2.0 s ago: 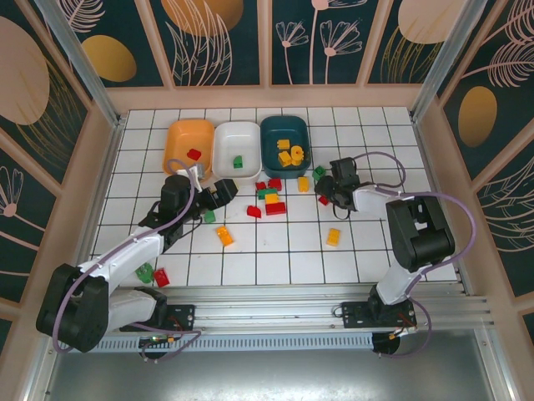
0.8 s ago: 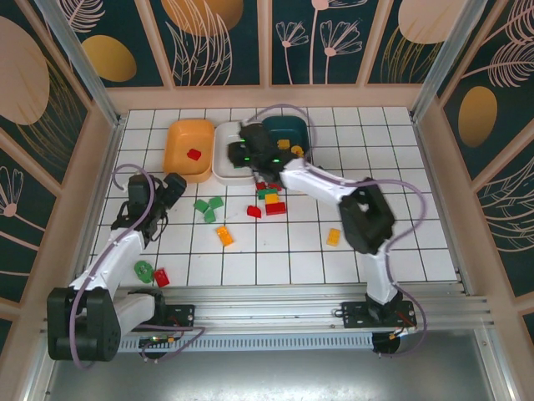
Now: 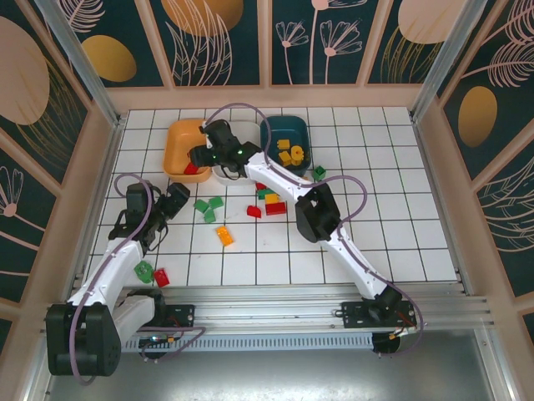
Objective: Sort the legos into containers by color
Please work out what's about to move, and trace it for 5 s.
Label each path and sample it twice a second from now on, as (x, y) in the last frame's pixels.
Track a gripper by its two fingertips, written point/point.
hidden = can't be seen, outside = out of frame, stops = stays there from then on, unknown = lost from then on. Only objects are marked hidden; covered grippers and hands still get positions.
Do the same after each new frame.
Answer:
small green brick: (209, 216) (209, 216) hidden hidden hidden hidden (238, 175) stops
red sloped brick: (161, 277) (161, 277) (161, 277) (161, 277) (161, 277) (161, 277) (161, 277) (161, 277) (169, 275) (177, 273) (180, 272)
round green piece: (144, 272) (144, 272) (144, 272) (144, 272) (144, 272) (144, 272) (144, 272) (144, 272) hidden hidden (130, 262)
robot's left gripper: (167, 211)/(183, 191) (170, 218)/(186, 200) (164, 223)/(179, 201) (164, 224)/(179, 202) (163, 217)/(178, 195) (154, 212)/(171, 190) (143, 229)/(161, 204) (151, 269)/(168, 249) (154, 274)/(169, 256) (160, 278)/(171, 264) (170, 232)/(181, 218)
robot's right gripper: (195, 156)/(210, 152) (220, 170)/(235, 166) (206, 220)/(223, 213) (199, 216)/(213, 211) (209, 204)/(218, 201) (237, 154)/(246, 153) (237, 156)/(253, 152) (256, 168)/(273, 166) (276, 169)/(293, 168) (282, 169)/(298, 169) (242, 192)/(258, 186)

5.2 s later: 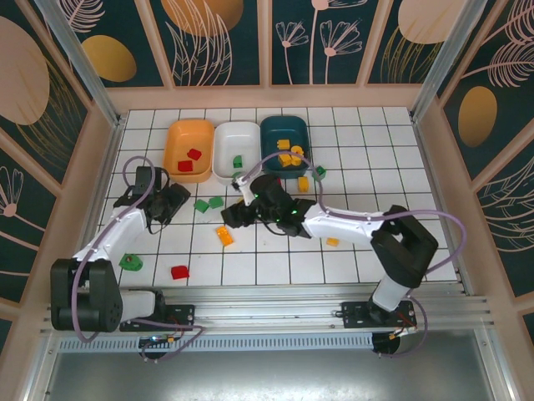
red sloped brick: (180, 272) (180, 272) (180, 272) (180, 272) (179, 272) (181, 266) (200, 220) (216, 162) (201, 168) stops
robot's left gripper: (173, 211)/(185, 197) (138, 174)/(146, 154) (145, 183)/(152, 163) (145, 179)/(151, 159) (146, 180)/(152, 160) (147, 181)/(153, 161) (143, 182)/(150, 162) (142, 217)/(150, 190) (141, 226)/(149, 197) (133, 254)/(129, 222) (121, 272)/(117, 241)
robot's right gripper: (224, 212)/(238, 203) (175, 266)/(185, 250) (171, 269)/(180, 252) (173, 267)/(182, 250) (173, 276)/(180, 258) (178, 273)/(181, 266) (201, 224)/(204, 220) (204, 160)/(208, 157) (186, 156)/(199, 147) (206, 168)/(220, 158) (228, 173)/(243, 163)

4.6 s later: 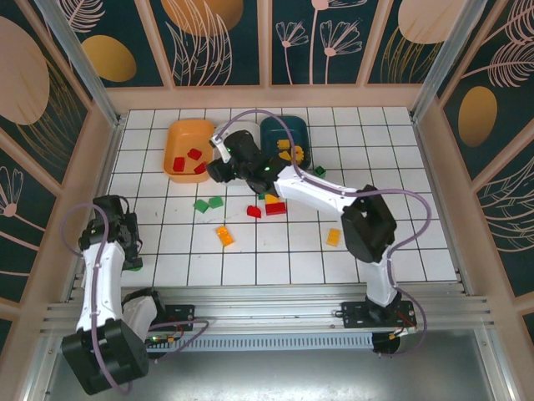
round green piece: (130, 262) (130, 262) (130, 262) (131, 258) (136, 242) (154, 203) (192, 150) (210, 146) (227, 145) (240, 152) (249, 154)
robot's left gripper: (133, 258)/(129, 227) (120, 272)/(118, 242) (123, 270)/(123, 243) (127, 264)/(128, 249) (128, 249)/(129, 237) (145, 204)/(149, 192) (183, 150)/(190, 142) (183, 148)/(191, 141) (229, 143)/(238, 137) (225, 148)/(248, 136) (194, 168)/(220, 157)
robot's right gripper: (212, 165)/(226, 155) (230, 175)/(245, 165) (237, 179)/(252, 169) (242, 181)/(256, 172) (252, 182)/(266, 174) (261, 178)/(275, 171) (276, 181)/(291, 176) (282, 186)/(297, 181) (282, 186)/(298, 181) (291, 184)/(310, 181) (305, 188)/(323, 189)

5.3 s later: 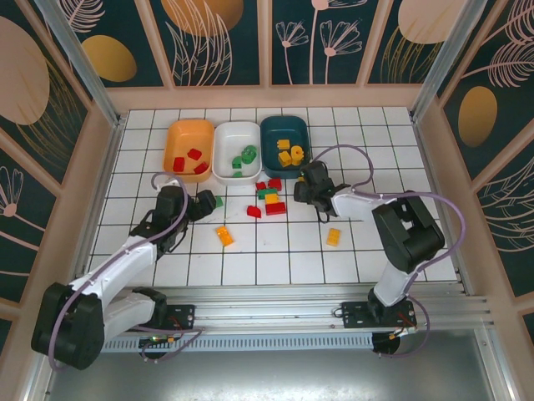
small yellow brick: (303, 184) hidden hidden hidden hidden hidden (273, 139) stops
robot's left gripper: (183, 206)/(208, 196) (178, 198)/(203, 187) (166, 201)/(192, 188) (167, 199)/(192, 186) (187, 206)/(208, 194) (200, 210)/(218, 198) (194, 209)/(214, 197) (195, 213)/(215, 200) (197, 209)/(216, 197) (193, 208)/(213, 195) (159, 213)/(174, 191)
robot's right gripper: (301, 190)/(318, 191) (299, 185)/(313, 186) (296, 185)/(309, 186) (300, 184)/(308, 185) (305, 174)/(314, 175) (282, 150)/(296, 151) (311, 161)/(329, 164) (316, 174)/(333, 176) (324, 171)/(339, 174) (328, 167)/(335, 168) (260, 150)/(268, 149)

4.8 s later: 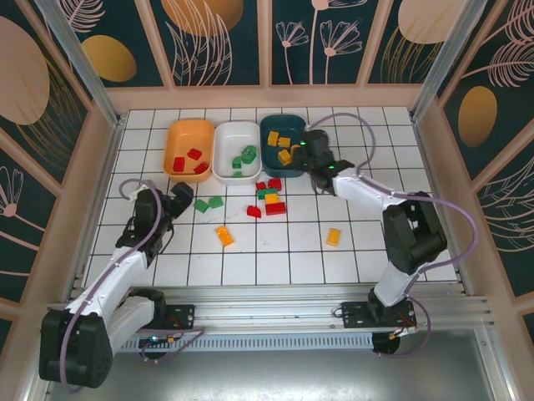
small green brick: (201, 206) (201, 206) (201, 206) (201, 206) (201, 206) (201, 207) (200, 205) hidden (244, 160) stops
robot's left gripper: (167, 207)/(185, 188) (166, 220)/(181, 197) (175, 217)/(188, 197) (187, 201)/(196, 188) (193, 208)/(200, 197) (196, 213)/(204, 202) (198, 210)/(202, 204) (213, 183)/(218, 177) (239, 158)/(245, 155) (230, 159)/(251, 147) (189, 184)/(212, 172)
robot's right gripper: (299, 154)/(308, 155) (237, 156)/(245, 155) (238, 156)/(251, 154) (276, 173)/(290, 172) (302, 173)/(317, 174) (309, 174)/(324, 176) (310, 173)/(325, 175) (313, 172)/(328, 174) (314, 177)/(329, 179) (325, 186)/(344, 192) (334, 215)/(352, 223)

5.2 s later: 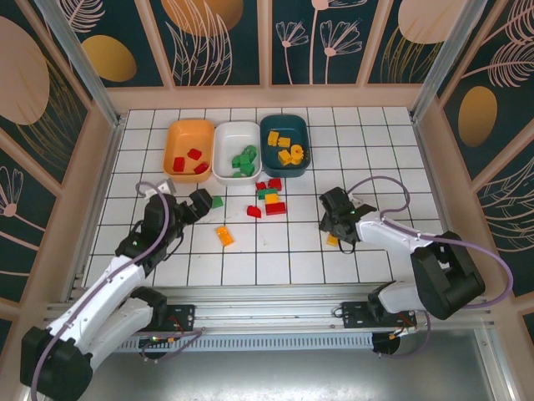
yellow rectangular brick: (334, 237) hidden hidden (290, 155) (290, 150) (290, 148) (290, 148) (290, 148) hidden hidden (290, 148)
long orange-yellow brick: (224, 236) (224, 236) (224, 236) (224, 236) (224, 236) (227, 228) (232, 215) (266, 163) (287, 153) (292, 160) (289, 163)
robot's left gripper: (182, 207)/(205, 193) (170, 225)/(187, 207) (194, 226)/(210, 208) (206, 207)/(223, 190) (205, 223)/(225, 209) (214, 238)/(228, 231) (220, 228)/(228, 225) (261, 157)/(269, 155) (285, 140)/(293, 139) (282, 146)/(298, 146) (244, 141)/(269, 137)
robot's right gripper: (329, 224)/(347, 232) (328, 234)/(335, 236) (296, 161)/(303, 163) (282, 142)/(297, 144) (294, 161)/(311, 164) (313, 177)/(329, 180) (319, 177)/(336, 181) (322, 178)/(338, 183) (323, 178)/(339, 182) (324, 178)/(340, 183) (296, 189)/(315, 190)

